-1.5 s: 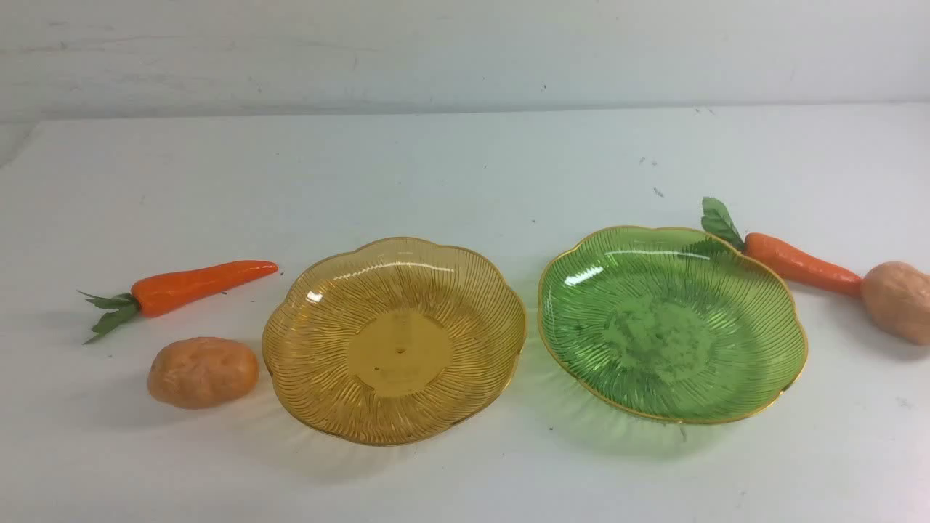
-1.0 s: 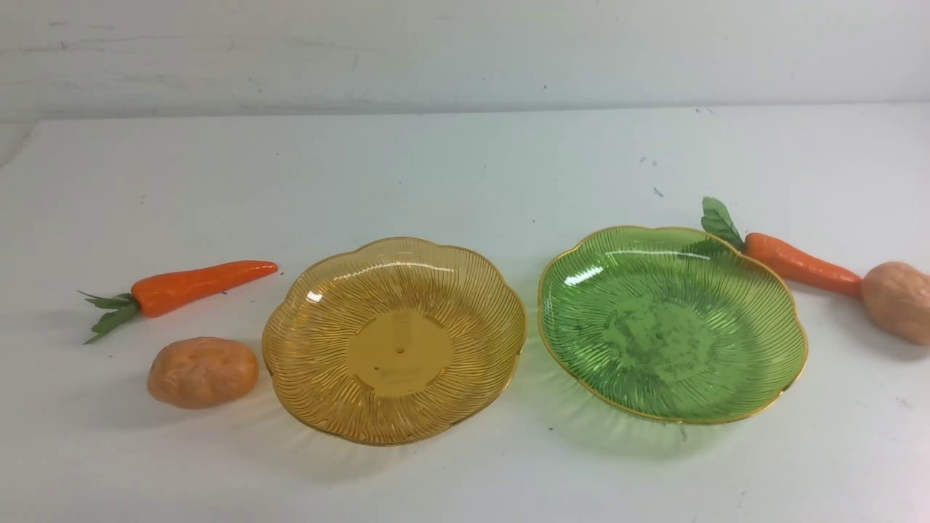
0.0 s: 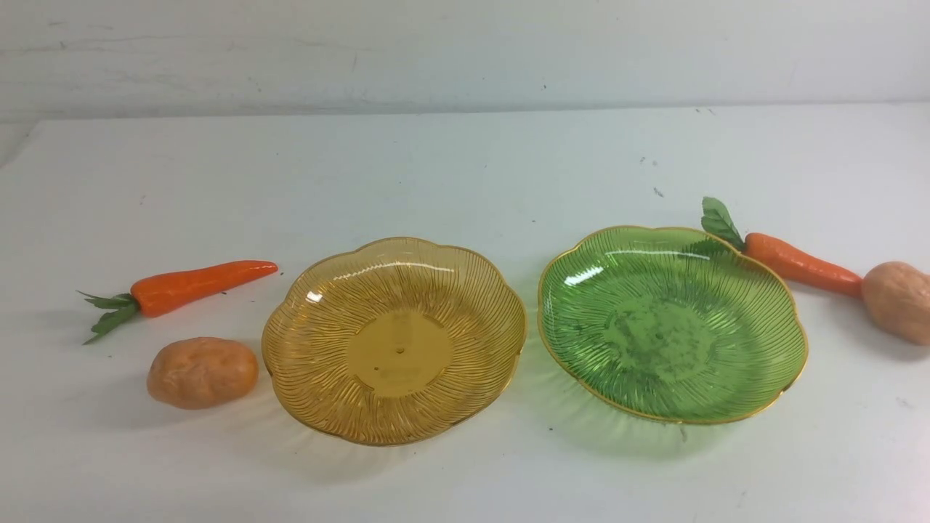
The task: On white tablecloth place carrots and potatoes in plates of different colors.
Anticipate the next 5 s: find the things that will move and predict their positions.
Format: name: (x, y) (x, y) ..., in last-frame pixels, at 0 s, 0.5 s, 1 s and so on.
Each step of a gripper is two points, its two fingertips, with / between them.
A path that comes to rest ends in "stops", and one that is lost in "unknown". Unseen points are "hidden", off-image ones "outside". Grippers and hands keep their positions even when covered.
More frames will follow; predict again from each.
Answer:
brown potato: (901, 302) (901, 302) (901, 302) (901, 302) (901, 302) hidden hidden hidden hidden hidden (696, 301)
right gripper: outside outside outside outside (904, 261)/(929, 285) (902, 249)/(927, 275) (900, 232)/(925, 264) (887, 220)/(912, 253) (833, 221)/(860, 247) (778, 222)/(809, 241) (786, 227)/(831, 240)

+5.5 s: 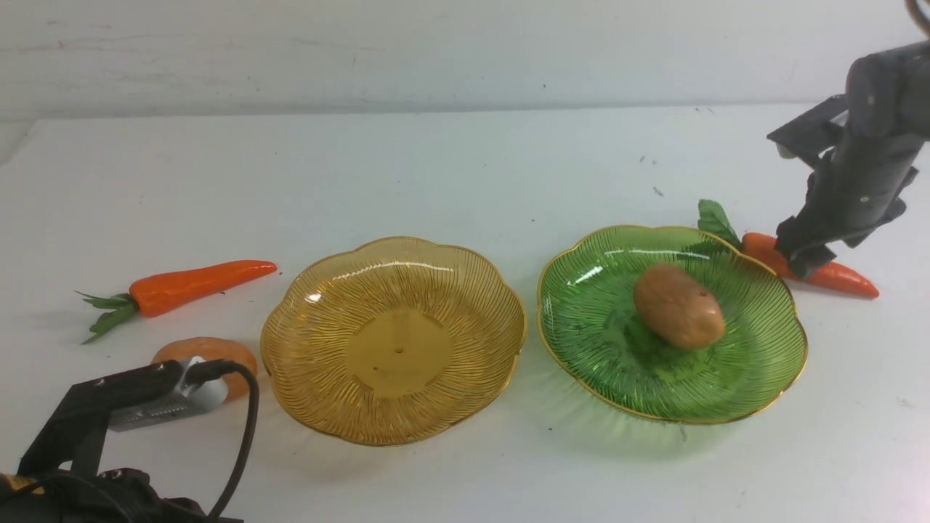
orange carrot with green leaves: (788, 257) (802, 243) (620, 258) (460, 284) (398, 336) stops
brown potato: (202, 372) (202, 372) (202, 372) (202, 372) (202, 372) (203, 371) (207, 369) (212, 367) (228, 319) (262, 200) (471, 233)
left gripper: (241, 520)/(203, 511) (238, 519)/(202, 508) (185, 443)/(164, 426) (142, 384)/(134, 361) (142, 383)/(135, 359) (148, 359)/(149, 331) (163, 371)/(182, 329) (177, 384)/(215, 328) (198, 336)/(246, 286) (227, 204)/(282, 176) (436, 222)/(494, 218)
right gripper: (799, 275)/(834, 256) (795, 276)/(831, 289) (627, 312)/(658, 303) (479, 344)/(514, 317) (462, 316)/(518, 296) (616, 170)/(628, 164) outside outside outside outside outside

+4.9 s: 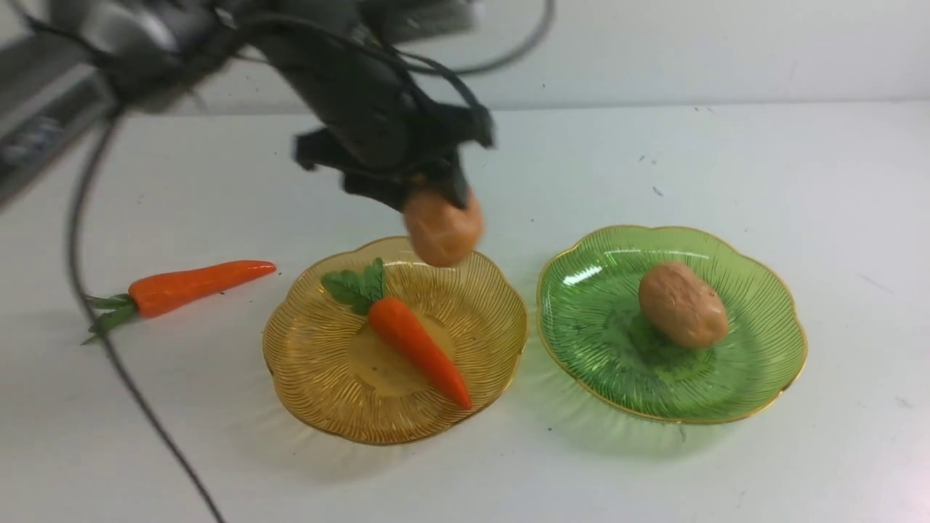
brown potato: (683, 305) (683, 305) (711, 295) (717, 300) stops
brown potato: (442, 219) (590, 286) (639, 285) stops
orange carrot with green leaves: (177, 291) (177, 291) (177, 291) (177, 291) (177, 291) (175, 294) (264, 304) (339, 323) (358, 342) (368, 343) (368, 343)
left gripper: (405, 209)/(464, 203) (558, 275)/(616, 279) (484, 113)/(517, 115) (196, 220)/(219, 223) (142, 270)/(195, 288) (154, 288)/(195, 305) (242, 301)/(286, 316) (305, 314)/(363, 321) (314, 315)/(360, 314) (329, 302)/(341, 303) (331, 297)/(342, 298)

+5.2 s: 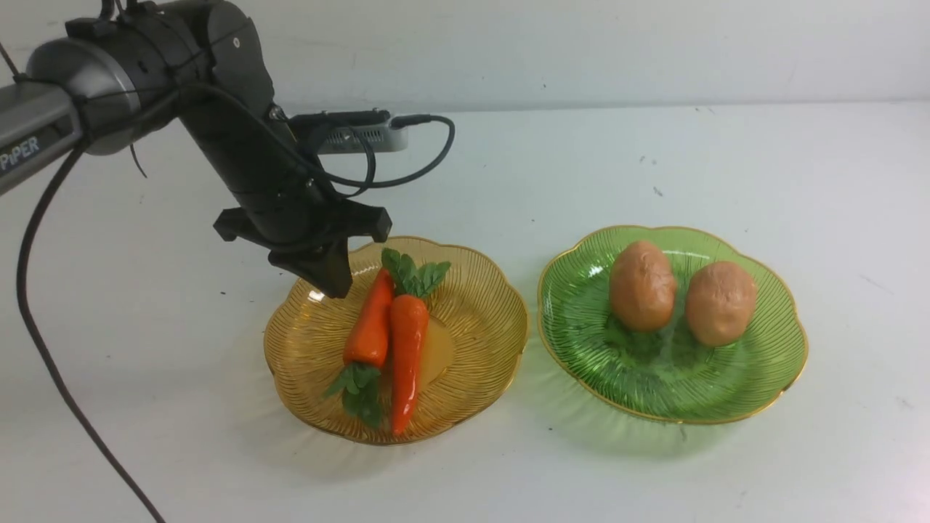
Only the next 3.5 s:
left gripper: (331, 295)/(343, 296) (276, 258)/(286, 257) (148, 269)/(161, 261) outside outside outside outside outside

